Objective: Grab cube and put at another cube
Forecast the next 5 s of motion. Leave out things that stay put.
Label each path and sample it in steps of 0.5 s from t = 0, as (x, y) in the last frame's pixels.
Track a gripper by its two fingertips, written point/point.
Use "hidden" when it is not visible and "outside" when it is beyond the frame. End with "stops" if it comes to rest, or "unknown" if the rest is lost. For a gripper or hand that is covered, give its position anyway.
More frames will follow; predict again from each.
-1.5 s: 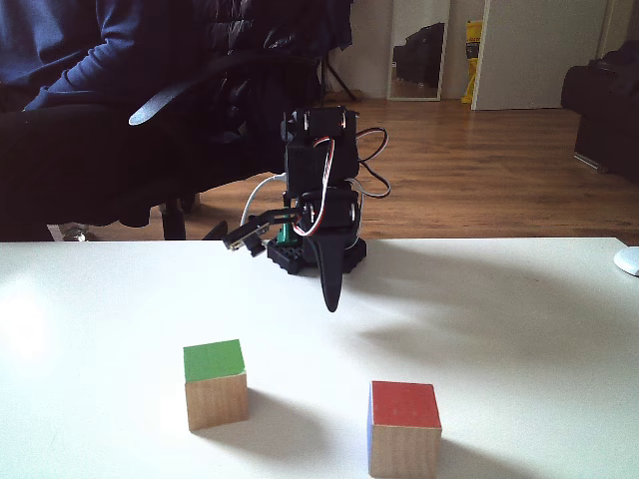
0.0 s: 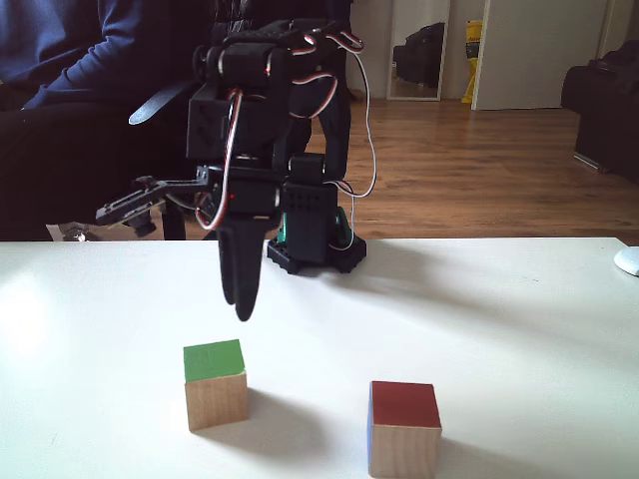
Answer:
green-topped wooden cube: (216, 384) (216, 384) (216, 384) (217, 384) (222, 382) (316, 318) (377, 311) (393, 355) (408, 361) (411, 359) (411, 365)
gripper: (246, 308)/(256, 323) (234, 310)/(251, 338) (219, 344)/(227, 386) (216, 373)/(221, 416) (228, 379)/(232, 410) (324, 316)/(343, 332) (379, 314)/(403, 328) (389, 358)/(413, 382) (409, 351)/(435, 374) (409, 353)/(435, 377) (407, 351)/(440, 385)

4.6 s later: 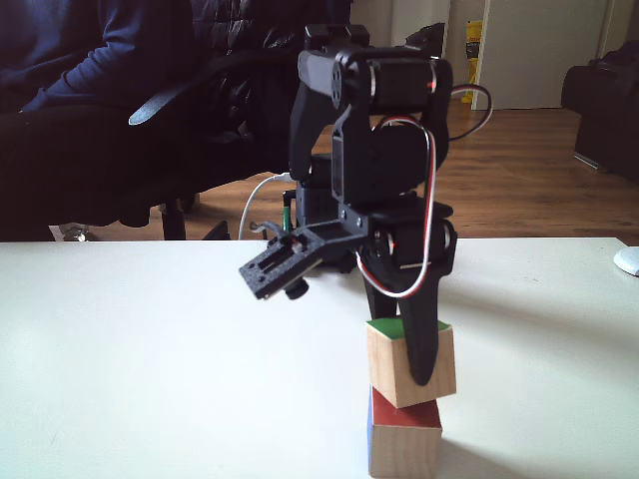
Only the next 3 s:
gripper: (408, 353)/(434, 378) (407, 349)/(442, 385) (402, 232)/(440, 222) (342, 262)/(342, 262) (344, 309)/(344, 308) (341, 308)/(341, 308) (336, 308)/(336, 308)

